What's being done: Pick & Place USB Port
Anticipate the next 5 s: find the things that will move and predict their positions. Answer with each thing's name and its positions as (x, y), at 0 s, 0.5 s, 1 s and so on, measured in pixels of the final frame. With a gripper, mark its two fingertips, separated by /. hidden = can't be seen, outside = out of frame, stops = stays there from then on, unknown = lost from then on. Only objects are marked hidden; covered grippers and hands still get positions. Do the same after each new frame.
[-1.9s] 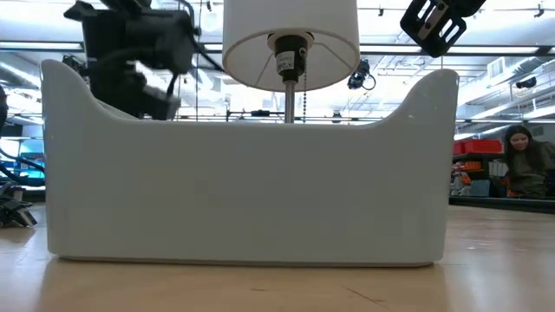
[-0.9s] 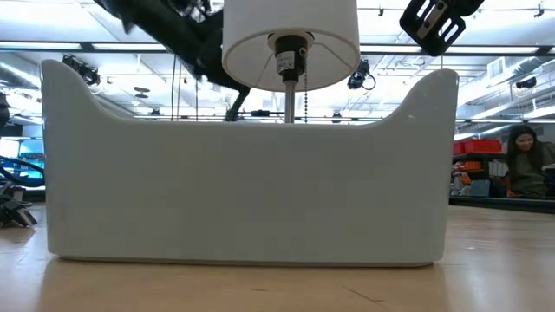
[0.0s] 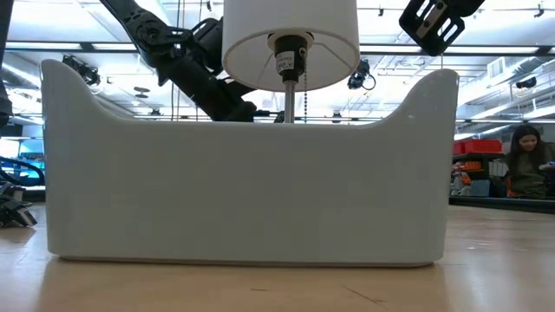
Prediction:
black USB adapter cable: (12, 210) (12, 210) (12, 210) (12, 210) (12, 210) (12, 210) (12, 210) (13, 208) (20, 164) (40, 10) hidden
robot's left gripper: (265, 145)/(266, 145) (259, 151)/(260, 151) (260, 150)/(262, 150) (223, 130)/(224, 129) (90, 91)/(86, 85) (1, 103)/outside (16, 179)/outside (37, 225)/outside (34, 190)/(31, 191) outside (249, 21)/(248, 18)

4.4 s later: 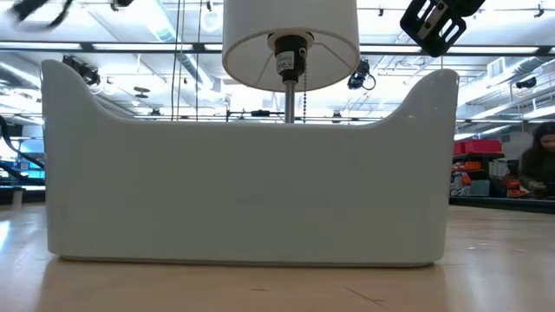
bundled black cable: hidden hidden hidden hidden hidden hidden hidden hidden hidden (179, 109) (243, 116)
robot's left gripper: outside outside (255, 63)/(252, 48) (126, 53)/(103, 26) outside outside outside outside (57, 134)/(56, 134) (168, 119)/(168, 119) (248, 101)/(249, 101)

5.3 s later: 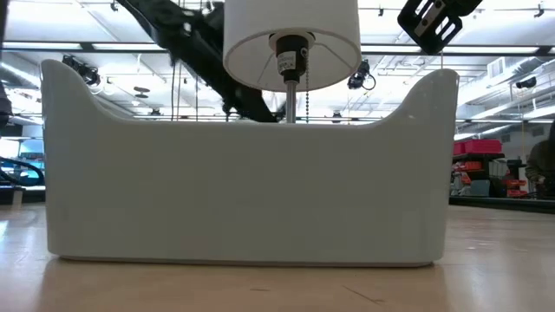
robot's left gripper: (274, 120)/(274, 120) (283, 142)/(283, 142) (279, 143)/(283, 143) (229, 95)/(231, 93) (133, 61)/(136, 54) outside outside outside outside outside outside

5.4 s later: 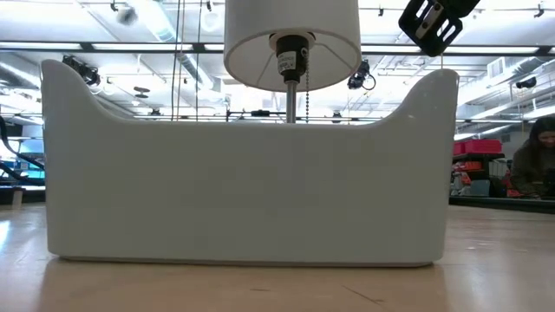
thick black cable with tag: (127, 7) (201, 69) (201, 56) (205, 54) (269, 123) (274, 128) stops
robot's left gripper: outside (226, 67)/(226, 67) (223, 36)/(222, 36) (234, 50)/(232, 42) (250, 56)/(246, 39) outside outside outside outside (125, 29)/(118, 20) (118, 49)/(110, 41)

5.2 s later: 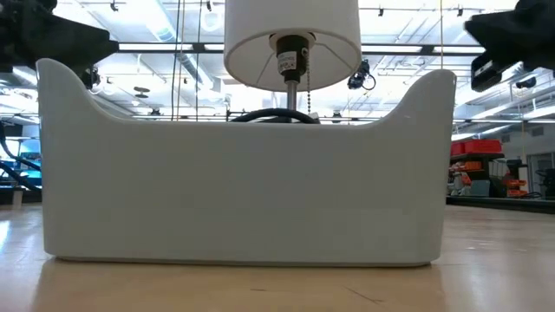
robot's left gripper: (119, 46)/(111, 37) (139, 56)/(134, 49) (149, 84)/(145, 78) (139, 101)/(131, 94) (142, 92)/(134, 85) stops
robot's right gripper: (476, 18)/(471, 23) (438, 52)/(436, 55) (438, 85)/(435, 88) (451, 93)/(447, 97) (440, 100)/(437, 103) stops

